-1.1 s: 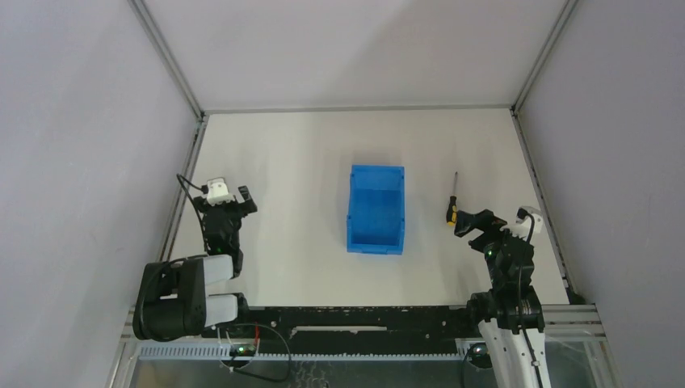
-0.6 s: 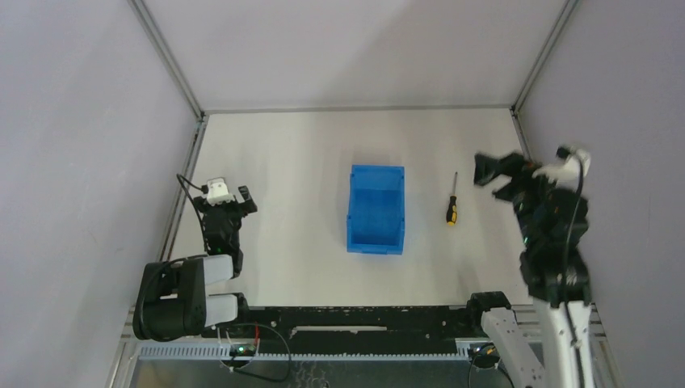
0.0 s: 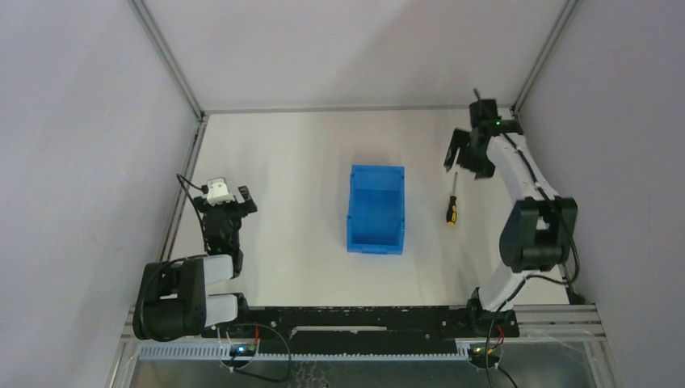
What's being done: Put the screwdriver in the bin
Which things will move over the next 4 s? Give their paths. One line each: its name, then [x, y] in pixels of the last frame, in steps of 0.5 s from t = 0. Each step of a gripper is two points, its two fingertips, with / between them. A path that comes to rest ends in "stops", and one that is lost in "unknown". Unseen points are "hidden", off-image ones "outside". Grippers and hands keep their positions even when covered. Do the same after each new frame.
black and yellow screwdriver: [453, 200] [459, 189] [472, 169] [431, 182] [384, 205] [378, 219] stops
right gripper: [446, 169]/[475, 178] [450, 186]/[471, 190] [466, 166]/[476, 169] [426, 179]/[433, 179] [379, 203]/[386, 200] [374, 220]/[382, 217] [358, 192]/[378, 201] [411, 194]/[431, 199] [437, 230]/[453, 240]

